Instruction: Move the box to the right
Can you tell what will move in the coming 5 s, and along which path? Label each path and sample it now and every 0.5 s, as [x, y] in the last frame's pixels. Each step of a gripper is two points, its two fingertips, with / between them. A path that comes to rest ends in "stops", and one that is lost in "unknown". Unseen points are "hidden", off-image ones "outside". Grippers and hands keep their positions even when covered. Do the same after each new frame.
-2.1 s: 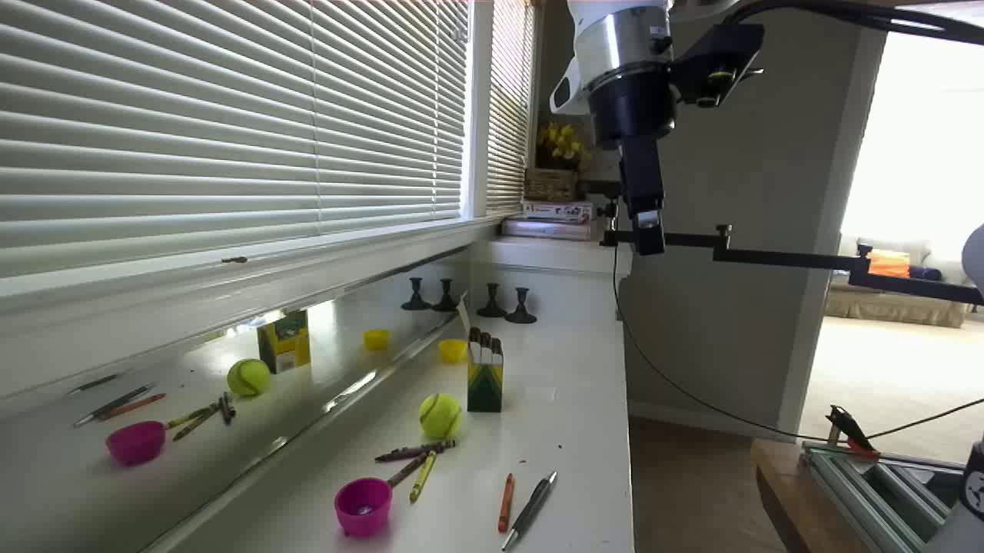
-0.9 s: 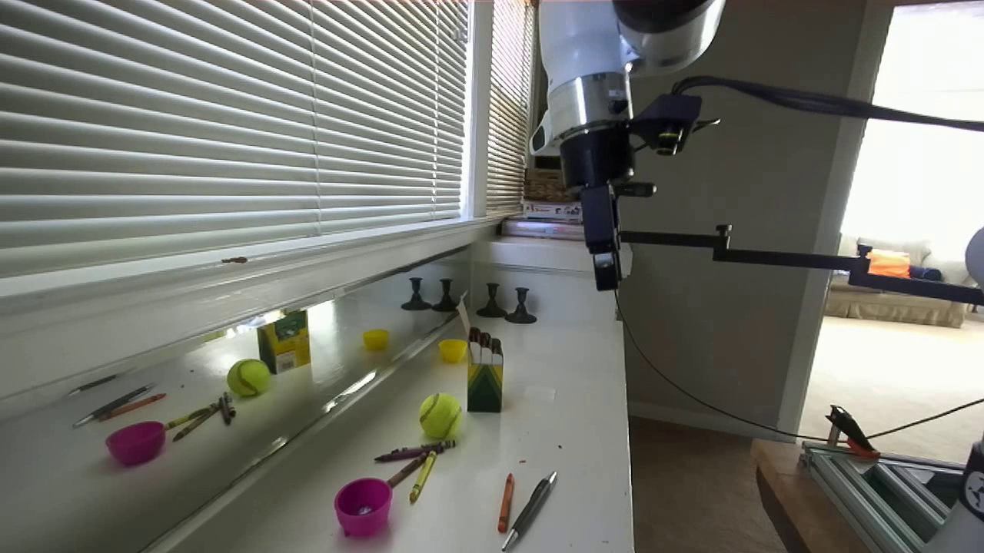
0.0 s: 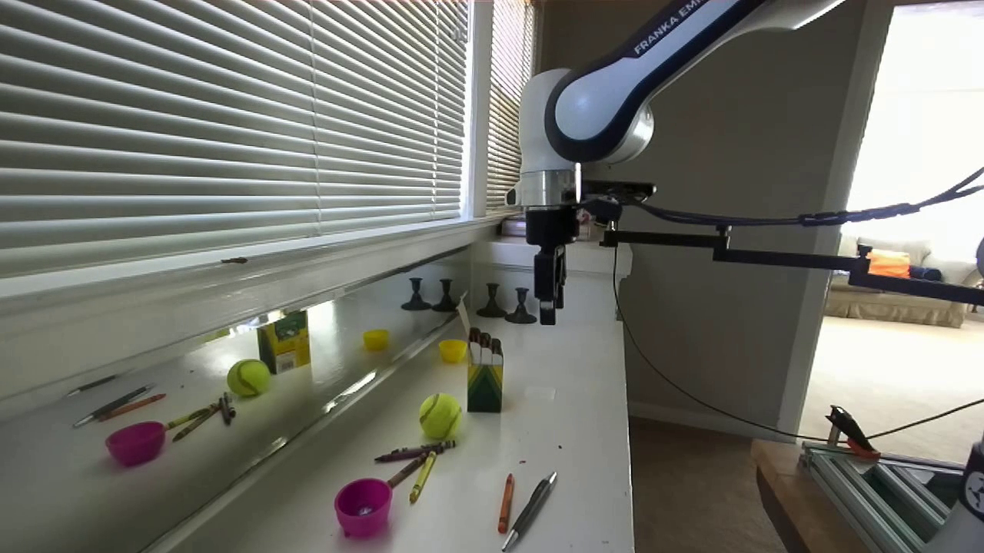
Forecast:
gripper: [557, 308]/[549, 323] [555, 311]/[547, 327] [536, 318]/[531, 337] [517, 327]/[524, 348] [502, 338]/[510, 361] [499, 340]/[502, 363] [495, 343]/[493, 365] [492, 346]/[491, 369] [493, 349]/[490, 372] [491, 336]/[486, 358] [493, 335]/[487, 356]

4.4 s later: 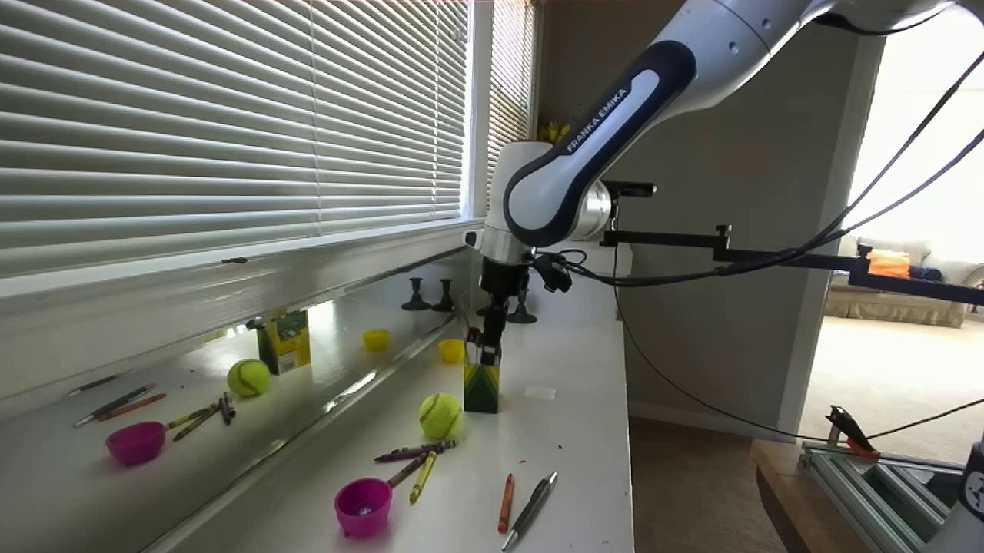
green and yellow crayon box: [481, 372] [481, 372] [481, 372] [481, 372] [480, 372] [480, 370] [486, 359] [508, 343] [523, 326] [520, 315] [506, 313]
gripper: [492, 342]/[487, 364] [491, 333]/[486, 354] [494, 339]/[489, 360] [493, 358]/[488, 381] [489, 361]/[484, 384] [485, 363]/[481, 382] [490, 355]/[485, 373] [514, 334]/[508, 350] [536, 323]/[527, 336] [530, 305]/[518, 315] [517, 308]/[503, 318]

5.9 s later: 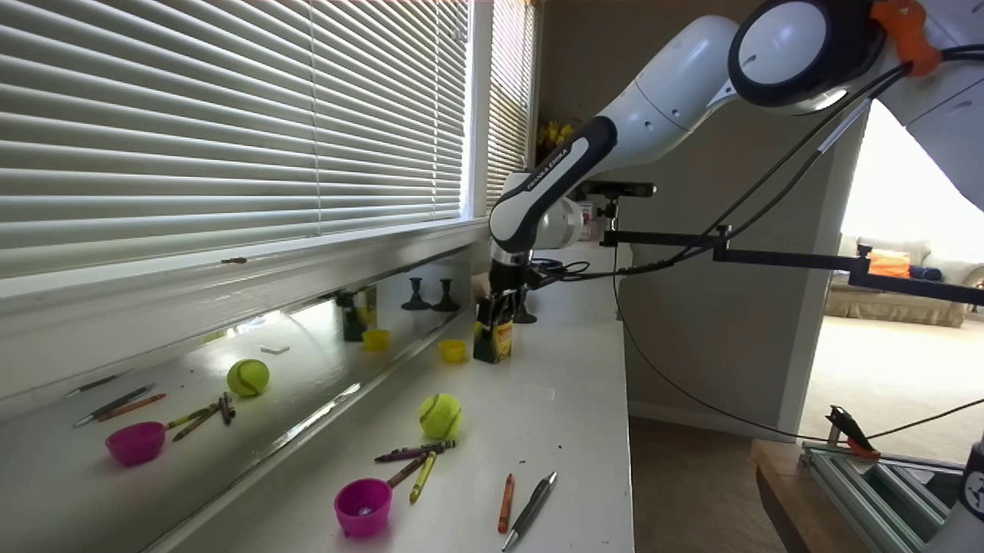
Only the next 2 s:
gripper: [505, 329]/[488, 338] [500, 309]/[478, 320] [503, 279]/[484, 291] [501, 274]/[480, 291] [499, 286]/[476, 305]

